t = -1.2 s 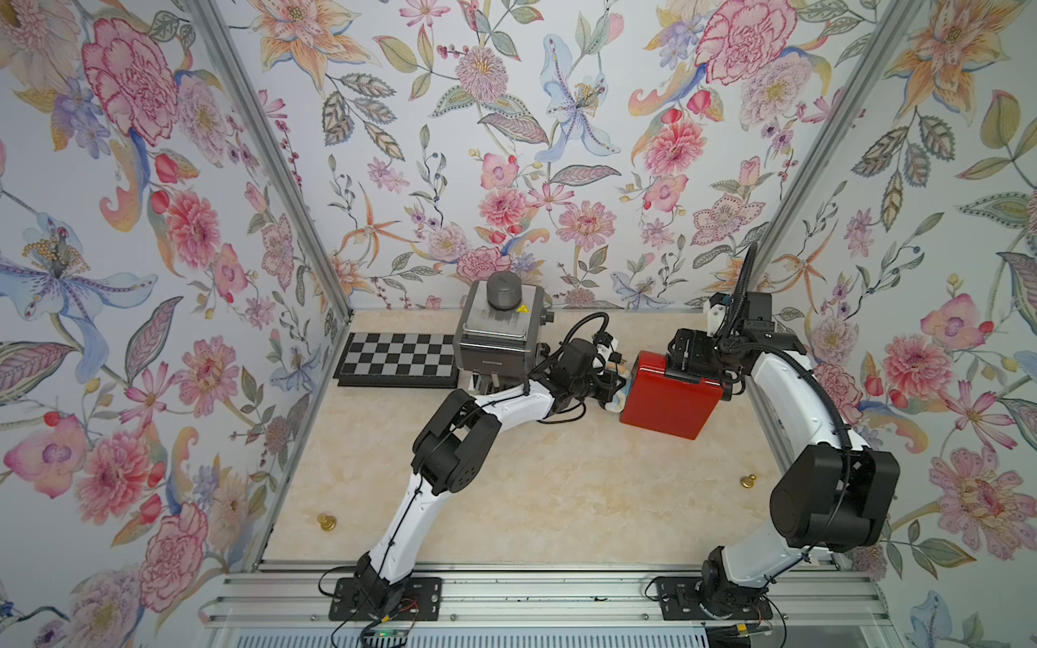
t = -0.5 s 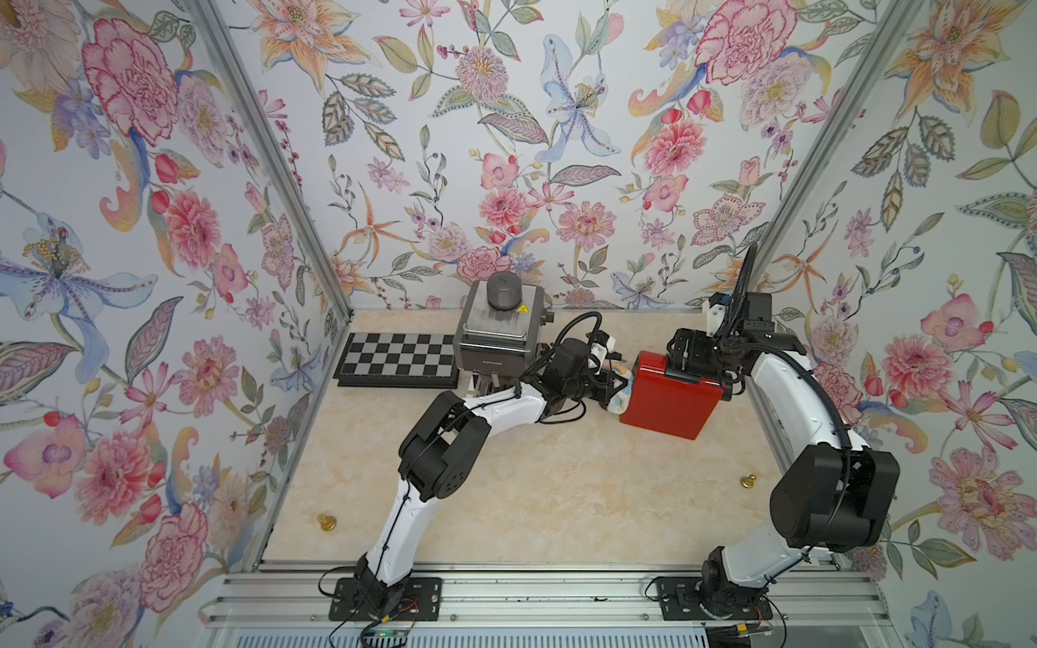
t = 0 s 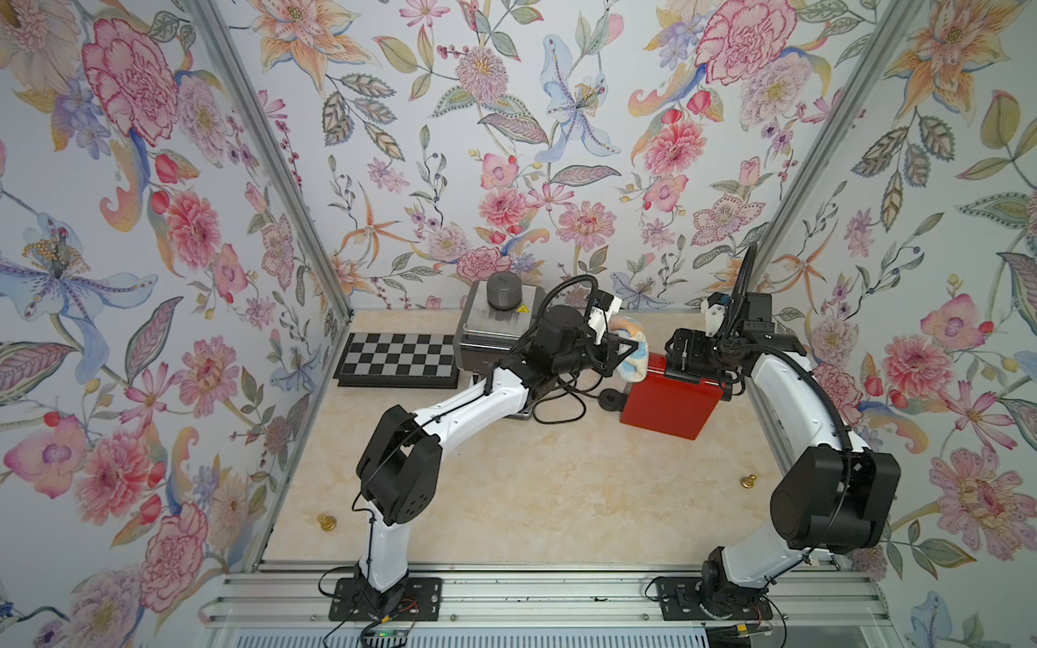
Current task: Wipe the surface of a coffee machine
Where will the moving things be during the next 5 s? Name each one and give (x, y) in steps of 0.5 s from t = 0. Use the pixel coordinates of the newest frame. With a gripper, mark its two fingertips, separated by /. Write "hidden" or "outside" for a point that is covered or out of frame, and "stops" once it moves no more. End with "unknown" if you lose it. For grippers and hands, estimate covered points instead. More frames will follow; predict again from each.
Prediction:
pastel patterned cloth: (630, 352) (603, 407) hidden (559, 483) (558, 483) (555, 483) (563, 483) (578, 481) stops
robot's left gripper: (633, 343)/(637, 345) (604, 403)/(608, 405) (568, 472)/(574, 476) (532, 453)/(572, 470) (464, 429)/(504, 428) (452, 425)/(492, 422) (451, 425)/(492, 424) (453, 427)/(495, 425) (423, 426)/(463, 413) (366, 408)/(406, 388) (348, 405)/(389, 387)
robot's right gripper: (666, 346)/(704, 353) (650, 324)/(690, 323) (616, 361)/(654, 354) (617, 385)/(654, 376) (560, 445)/(587, 419) (556, 489)/(575, 471) (568, 472)/(569, 472) (575, 489)/(601, 481) (564, 474)/(598, 453) (600, 422)/(634, 403) (617, 418)/(648, 404)

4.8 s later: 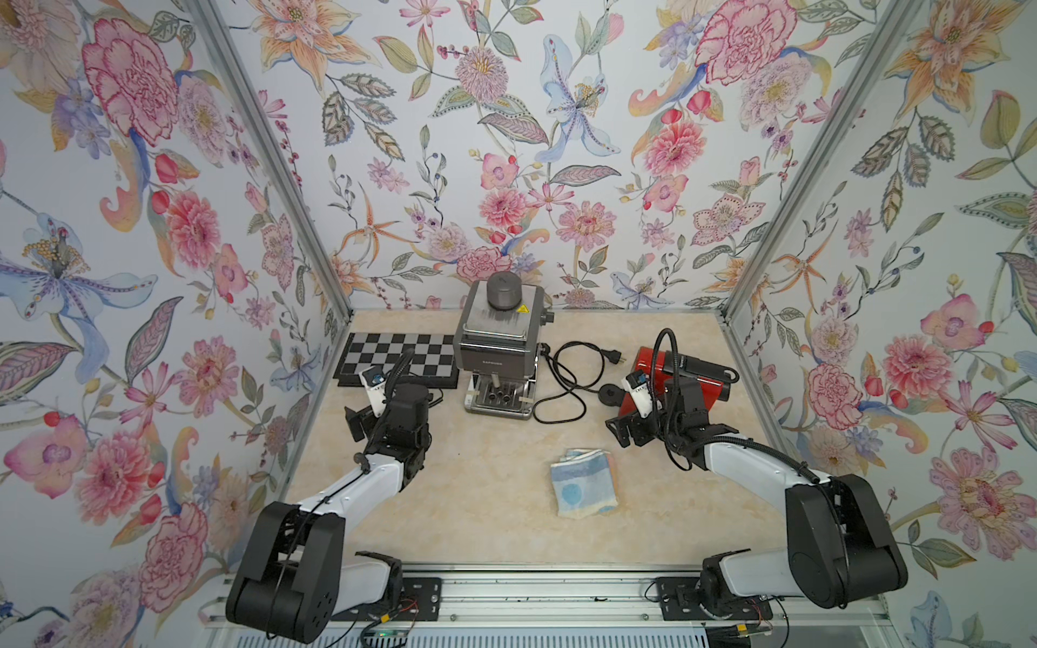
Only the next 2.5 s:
robot's right gripper: (608, 422)/(639, 406) (619, 419)/(650, 406) (623, 418)/(655, 406) (637, 407)/(672, 401) (654, 403)/(693, 401) (657, 401)/(697, 400)

